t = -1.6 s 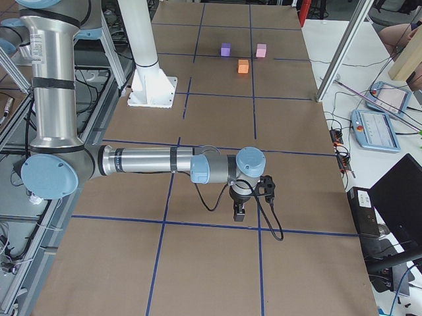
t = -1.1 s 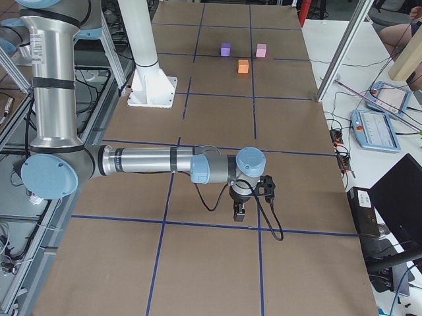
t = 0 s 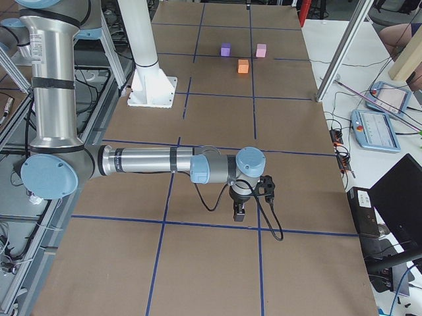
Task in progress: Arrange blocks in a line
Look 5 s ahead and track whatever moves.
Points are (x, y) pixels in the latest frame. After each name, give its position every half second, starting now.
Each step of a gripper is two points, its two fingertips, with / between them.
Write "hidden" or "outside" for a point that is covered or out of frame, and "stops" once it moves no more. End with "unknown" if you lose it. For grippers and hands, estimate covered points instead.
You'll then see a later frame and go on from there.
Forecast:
orange block: (243, 66) (243, 66) (243, 66) (243, 66) (243, 66) (243, 66) (244, 63) (246, 58) (246, 52) (245, 44) (245, 45)
robot's left gripper: (245, 9)/(245, 14) (245, 38)/(244, 43) (241, 51)/(241, 59) (241, 57)/(240, 64) (241, 60)/(241, 68) (240, 64)/(240, 71) (239, 66)/(239, 71) (241, 62)/(241, 66) (243, 49)/(244, 53) (241, 44)/(241, 48) (242, 45)/(242, 49)

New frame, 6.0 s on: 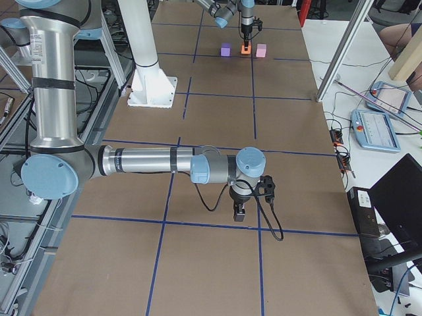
robot's left gripper: (242, 48)/(242, 52) (241, 49)/(242, 53) (241, 49)/(242, 53) (241, 50)/(241, 53) (240, 51)/(240, 54) (240, 50)/(240, 55) (240, 49)/(240, 55) (241, 46)/(241, 52) (248, 25)/(250, 31) (250, 17)/(250, 23) outside/(251, 6)

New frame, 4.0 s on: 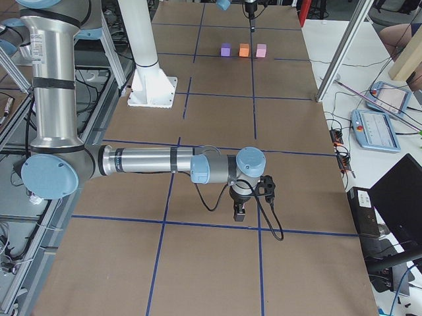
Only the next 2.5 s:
robot's left gripper: (248, 24)/(250, 31) (250, 17)/(250, 23) outside/(251, 5) outside outside outside

